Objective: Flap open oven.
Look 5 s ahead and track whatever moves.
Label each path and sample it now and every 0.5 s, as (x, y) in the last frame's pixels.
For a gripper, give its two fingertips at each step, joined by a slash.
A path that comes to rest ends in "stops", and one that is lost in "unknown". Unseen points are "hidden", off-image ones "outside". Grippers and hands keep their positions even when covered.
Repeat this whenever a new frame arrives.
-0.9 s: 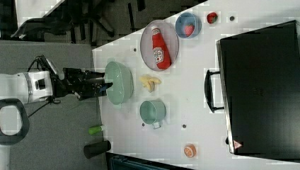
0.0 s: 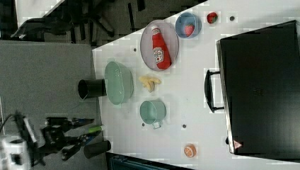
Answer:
oven door with black handle: (221, 89) (221, 89) (221, 89) (221, 89) (221, 89) (220, 89) (220, 89) (218, 89) (215, 89) (212, 90) (212, 89)
robot gripper: (94, 120)/(101, 131) (121, 116)/(127, 124) (149, 111)/(152, 116) (180, 100)/(182, 104) (211, 100)/(211, 103) (217, 97)/(216, 99) (217, 92)/(217, 94) (216, 90)/(215, 92) (207, 91)/(207, 93) (199, 93)/(199, 94) (201, 94)/(200, 96)

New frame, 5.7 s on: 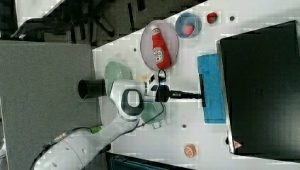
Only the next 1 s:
robot gripper: (203, 96)/(203, 97) (171, 87)/(172, 90) (139, 79)/(142, 82)

